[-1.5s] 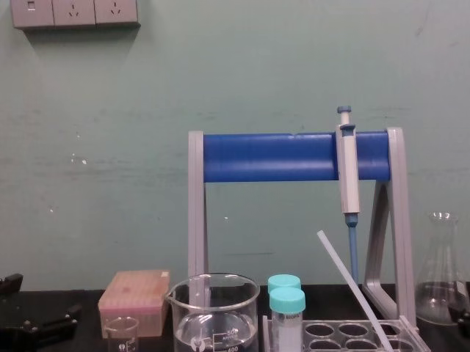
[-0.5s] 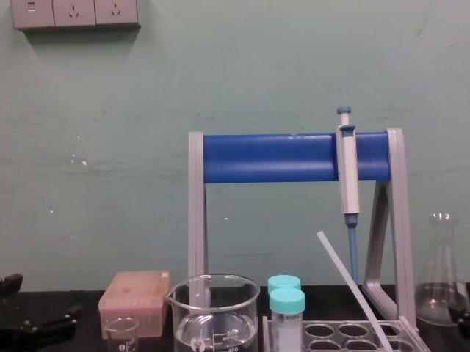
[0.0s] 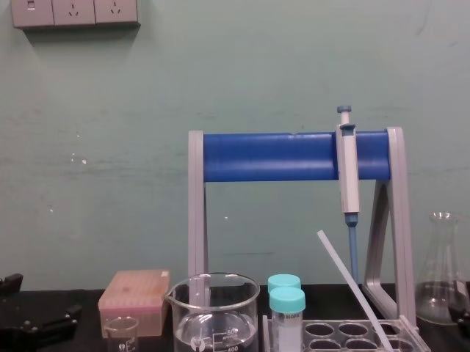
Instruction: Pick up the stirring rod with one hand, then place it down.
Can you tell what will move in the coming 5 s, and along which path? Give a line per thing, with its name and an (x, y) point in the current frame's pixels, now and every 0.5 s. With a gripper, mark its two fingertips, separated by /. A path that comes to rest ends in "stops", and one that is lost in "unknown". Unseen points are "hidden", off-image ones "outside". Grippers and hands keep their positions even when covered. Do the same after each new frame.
white stirring rod: (366, 312) (366, 312) (366, 312) (366, 312) (366, 312) (366, 312) (366, 312) (366, 312) (367, 312) (368, 311) (370, 270)
right black gripper: (452, 312)/(469, 283) (449, 307)/(469, 278) (442, 300)/(467, 270) (383, 257)/(427, 226) (329, 258)/(364, 238) (311, 274)/(343, 259) (309, 280)/(341, 266) (312, 279)/(342, 266) (320, 276)/(333, 269) (326, 274)/(332, 270) (333, 228)/(338, 226)

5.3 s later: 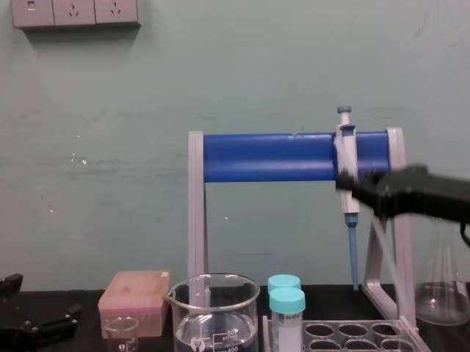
white stirring rod: (372, 228) (382, 158) (390, 175) (396, 188) stops
right black gripper: (339, 182)/(344, 179) (358, 112)/(366, 107) (367, 128)/(374, 123) (373, 140)/(380, 135) stops

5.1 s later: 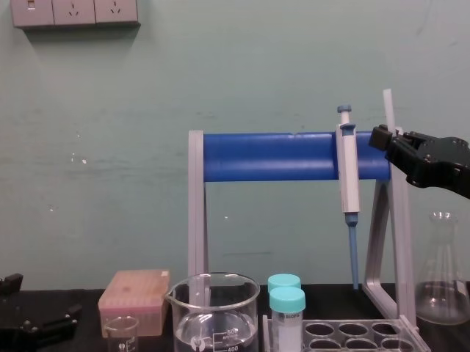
white stirring rod: (396, 186) (397, 192) (392, 219) (383, 239) (377, 262) (374, 283) (371, 295) (370, 299) (366, 308) stops
right black gripper: (372, 138)/(380, 133) (372, 142)/(379, 137) (363, 170)/(369, 165) (353, 190)/(360, 185) (345, 214)/(352, 208) (340, 236)/(347, 231) (337, 250)/(343, 245) (333, 256)/(341, 249) (326, 260)/(342, 243) (322, 265)/(346, 240) (333, 192)/(366, 166)

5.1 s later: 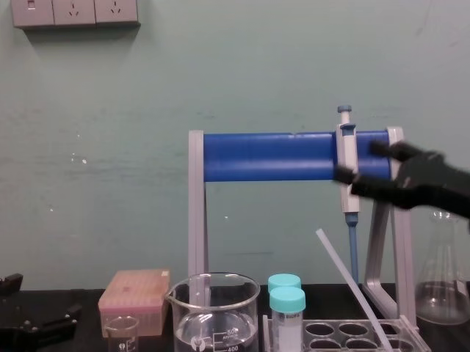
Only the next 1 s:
right black gripper: (336, 174)/(371, 147) (393, 229)/(436, 210) (397, 263)/(440, 244)

